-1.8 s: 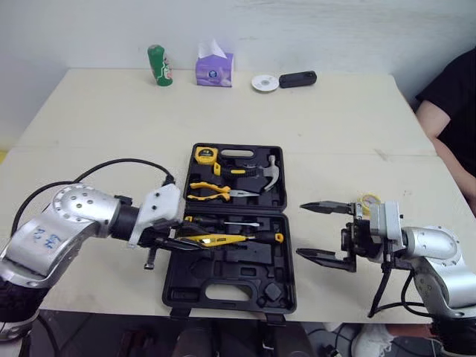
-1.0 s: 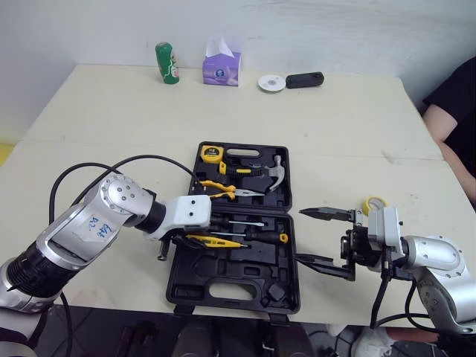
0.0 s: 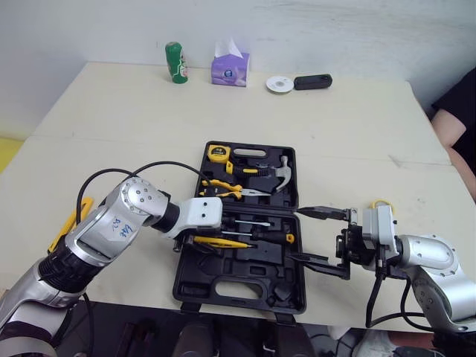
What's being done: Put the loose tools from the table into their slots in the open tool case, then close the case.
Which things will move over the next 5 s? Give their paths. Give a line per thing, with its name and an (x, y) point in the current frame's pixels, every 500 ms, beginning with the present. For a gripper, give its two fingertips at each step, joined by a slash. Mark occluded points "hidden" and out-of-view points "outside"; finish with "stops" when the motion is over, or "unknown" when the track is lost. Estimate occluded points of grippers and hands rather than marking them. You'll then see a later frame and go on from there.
yellow voltage tester pen: (223, 242) (219, 243) (216, 243) (216, 243) (216, 244) (217, 244) (216, 244) (216, 245) (212, 245) stops
yellow utility knife: (71, 227) hidden (63, 233) (64, 233) (66, 233) (68, 233) (64, 234) (65, 235) (60, 239) stops
yellow tape roll: (382, 210) (379, 208) (375, 207) (374, 207) (375, 207) (376, 207) (373, 207) (374, 207) (367, 204) stops
black plastic tool case: (242, 230) (241, 230) (238, 230) (238, 230) (239, 230) (239, 231) (238, 231) (238, 231) (234, 231) stops
left gripper: (219, 238)/(220, 253) (235, 210)/(232, 240) (225, 226)/(222, 235) (222, 239)/(221, 244) (220, 239)/(219, 245) (213, 233)/(213, 241) (199, 218)/(199, 231) (38, 206)/(76, 220) outside outside (0, 249)/(27, 248)
right gripper: (295, 210)/(288, 256) (293, 207)/(286, 252) (296, 205)/(289, 248) (297, 199)/(289, 242) (296, 200)/(288, 243) (307, 201)/(297, 242) (334, 193)/(321, 231) (449, 208)/(413, 229) outside outside (370, 181)/(344, 210)

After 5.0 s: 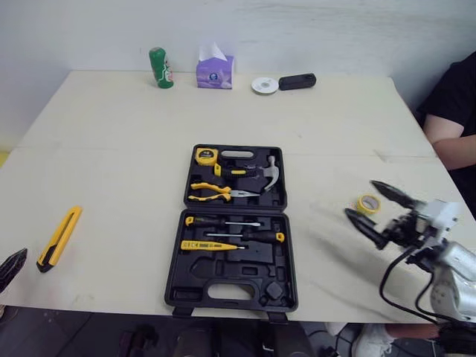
yellow utility knife: (59, 239) (57, 240) (63, 237) (128, 243) (193, 250) (233, 256) (237, 263) (238, 266) (237, 267) stops
left gripper: (0, 249)/(27, 248) (33, 242)/(65, 244) (54, 235)/(77, 240) (121, 237)/(134, 251) (189, 240)/(192, 261) (229, 244)/(227, 269) (227, 251)/(229, 273) (227, 254)/(229, 274) (233, 253)/(234, 270) (243, 251)/(243, 263) (254, 250)/(252, 257)
right gripper: (370, 181)/(344, 210) (284, 176)/(274, 227) (274, 187)/(271, 239) (287, 195)/(284, 245) (300, 203)/(297, 251) (308, 214)/(306, 260) (309, 229)/(308, 276) (311, 234)/(309, 281) (313, 232)/(310, 278) (317, 231)/(312, 276) (321, 229)/(315, 273)

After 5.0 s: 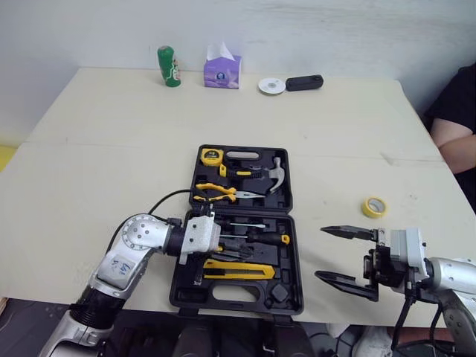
left gripper: (254, 250)/(252, 257) (263, 261)/(261, 266) (260, 263)/(257, 268) (255, 264)/(254, 269) (237, 248)/(236, 254) (203, 207)/(202, 213) (58, 234)/(77, 234) (0, 206)/(35, 203) (115, 169)/(140, 190) (215, 183)/(225, 223) (239, 194)/(248, 239)
right gripper: (321, 229)/(315, 273) (339, 228)/(330, 271) (341, 224)/(330, 268) (339, 219)/(327, 260) (350, 215)/(335, 253) (388, 206)/(364, 238) outside outside (457, 199)/(429, 225) (404, 191)/(392, 221) (382, 197)/(375, 227)

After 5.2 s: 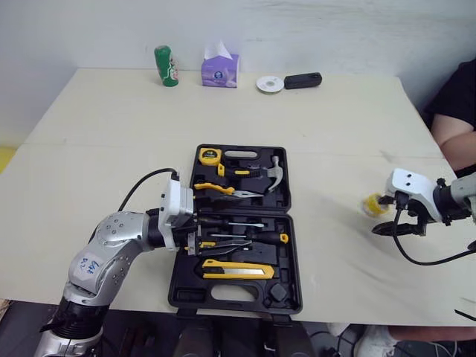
yellow tape roll: (375, 205) (378, 205) (354, 210) (299, 260) (281, 286) (281, 289) stops
left gripper: (242, 197)/(252, 242) (244, 201)/(252, 247) (243, 213)/(244, 262) (230, 223)/(225, 272) (230, 223)/(226, 272) (231, 223)/(226, 272) (231, 223)/(226, 272) (231, 224)/(225, 272) (227, 223)/(220, 269) (225, 222)/(219, 269) (222, 226)/(216, 271)
right gripper: (377, 200)/(371, 231) (376, 203)/(369, 220) (354, 211)/(351, 223) (301, 261)/(303, 275) (284, 284)/(287, 301) (283, 283)/(290, 304) (281, 278)/(294, 305) (280, 272)/(299, 306) (274, 276)/(278, 288) (270, 286)/(271, 292) (267, 290)/(268, 296)

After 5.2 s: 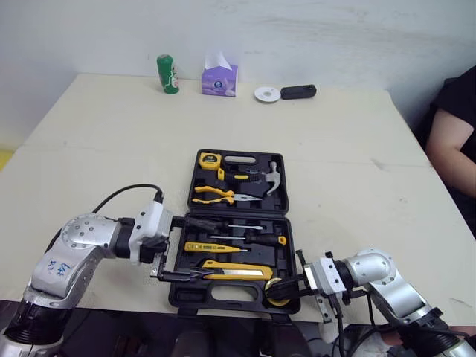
yellow voltage tester pen: (214, 248) (222, 248) (219, 248) (216, 248) (217, 241) (220, 234) (220, 232) (220, 232) (219, 232) (216, 233) (216, 232)
yellow utility knife: (234, 271) (242, 271) (239, 271) (236, 271) (236, 264) (238, 256) stops
yellow tape roll: (278, 292) (288, 293) (285, 292) (282, 290) (281, 284) (282, 277) stops
black plastic tool case: (236, 234) (245, 234) (241, 233) (238, 232) (239, 226) (241, 220) (242, 218) (242, 218) (242, 218) (238, 217) (238, 217)
left gripper: (220, 228)/(214, 273) (221, 234)/(216, 281) (202, 222)/(200, 250) (182, 211)/(183, 218) (186, 204)/(186, 208) (195, 198)/(195, 204) (196, 189)/(196, 194) (195, 179)/(195, 183) (194, 169)/(194, 173) (198, 173)/(198, 177) (200, 174)/(200, 178)
right gripper: (266, 290)/(267, 296) (279, 291)/(281, 297) (286, 255)/(287, 261) (292, 220)/(293, 224) (293, 209)/(293, 213) (291, 204)/(291, 210) (289, 196)/(289, 202) (288, 187)/(288, 193) (286, 179)/(286, 184) (283, 180)/(283, 185) (283, 181)/(283, 186)

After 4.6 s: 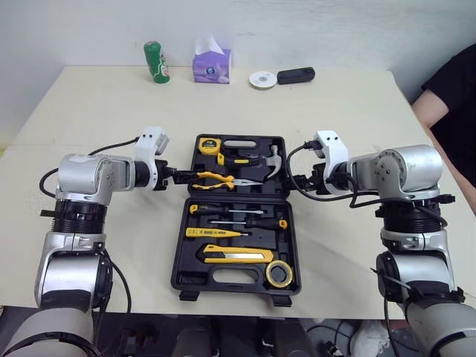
yellow utility knife: (234, 254) (235, 254) (235, 254) (236, 252) (236, 245) (231, 236) (226, 226) (222, 220) hidden hidden hidden
yellow tape roll: (279, 274) (280, 274) (280, 274) (282, 270) (281, 261) (273, 251) (266, 241) (261, 235) hidden hidden hidden
black plastic tool case: (237, 217) (238, 217) (238, 217) (239, 214) (239, 209) (232, 208) (226, 207) stops
left gripper: (199, 174)/(199, 178) (200, 174)/(200, 178) (201, 175)/(201, 179) (202, 175)/(202, 179) (198, 172)/(199, 178) (184, 167)/(190, 179) (170, 163)/(180, 181) (157, 159)/(170, 177) (146, 156)/(158, 166) (172, 137)/(175, 142) (193, 142)/(193, 146)
right gripper: (283, 181)/(283, 186) (283, 181)/(283, 186) (281, 180)/(281, 185) (280, 175)/(280, 180) (282, 171)/(280, 177) (293, 172)/(287, 183) (305, 174)/(293, 189) (311, 189)/(299, 203) (308, 225)/(303, 232) (290, 250)/(289, 254) (276, 255)/(275, 258)

